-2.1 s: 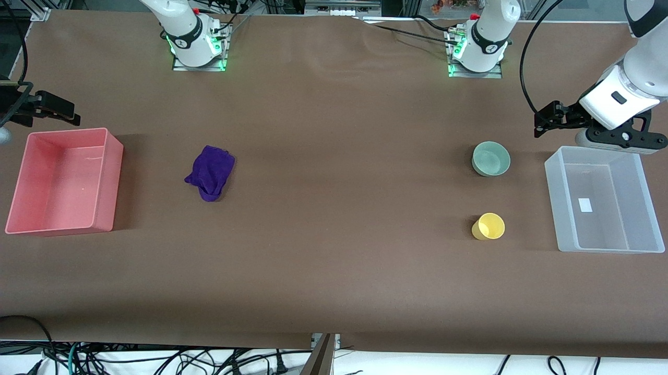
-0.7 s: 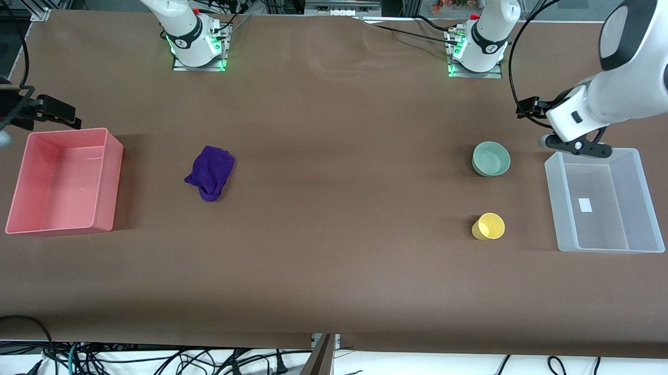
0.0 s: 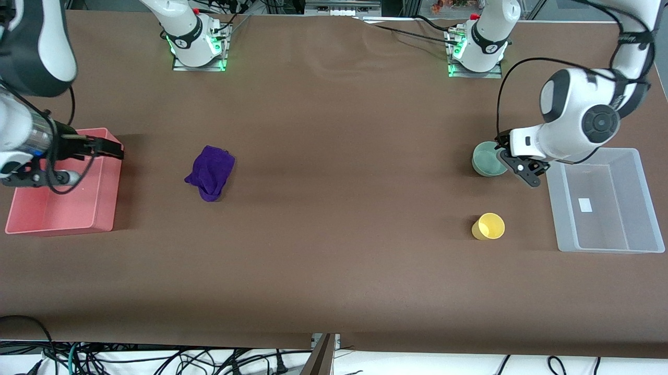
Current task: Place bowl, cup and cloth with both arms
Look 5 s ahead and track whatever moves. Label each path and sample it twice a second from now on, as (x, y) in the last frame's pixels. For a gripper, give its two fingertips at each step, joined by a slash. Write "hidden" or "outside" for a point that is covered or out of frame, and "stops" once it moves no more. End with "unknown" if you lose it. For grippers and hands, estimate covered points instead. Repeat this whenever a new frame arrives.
green bowl: (491, 159) (490, 159) (490, 159) (501, 159) (537, 164) (586, 174) (595, 183) (591, 193) (590, 196) (590, 196) hidden
purple cloth: (211, 173) (211, 173) (211, 173) (211, 173) (211, 173) (211, 173) (208, 173) (199, 175) (150, 165) (83, 154) (48, 154)
robot's left gripper: (498, 148)/(520, 168) (488, 157)/(505, 178) (489, 166)/(495, 177) (498, 176)/(498, 177) (541, 182)/(542, 182) (605, 188)/(606, 189) (603, 203)/(603, 203) (602, 202)/(612, 212) (601, 189)/(623, 213) (533, 199)/(559, 214) (496, 218)/(523, 226)
robot's right gripper: (85, 158)/(121, 157) (127, 167)/(159, 167) (165, 169)/(194, 170) (180, 170)/(207, 172) (188, 174)/(214, 175) (193, 176)/(217, 177) (205, 177)/(208, 177) (196, 178)/(197, 179) (139, 166)/(140, 166) (60, 154)/(61, 153) (28, 152)/(30, 152)

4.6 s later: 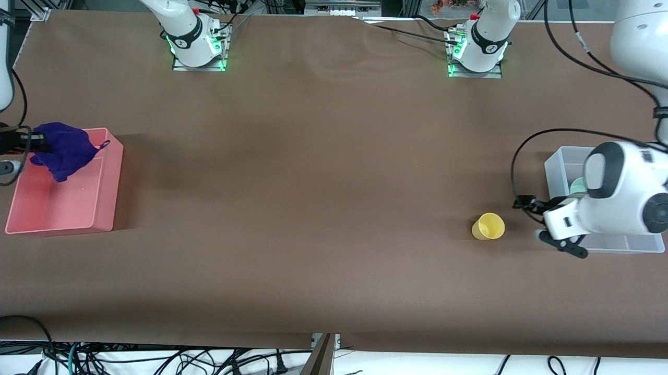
yellow cup: (488, 226) (488, 226) (488, 225) (494, 218) (548, 190) (579, 178) (585, 181) (590, 184) stops
purple cloth: (65, 150) (40, 155) (54, 165) (68, 164) (77, 165) (80, 167) stops
robot's left gripper: (516, 204)/(543, 217) (495, 222)/(521, 230) (491, 227)/(498, 229) (496, 225)/(497, 225) (543, 193)/(544, 193) (617, 175)/(618, 175) (604, 187)/(605, 188) (597, 185)/(604, 190) (601, 174)/(626, 192) (589, 143)/(618, 165) (545, 134)/(577, 151)
robot's right gripper: (49, 151)/(51, 151) (23, 155)/(24, 154) (41, 169)/(42, 168) (55, 165)/(56, 165) (63, 164)/(65, 164) (52, 168)/(70, 163) (11, 169)/(45, 161) (21, 170)/(56, 159) (76, 164)/(111, 157) (51, 145)/(92, 137) (28, 142)/(73, 134)

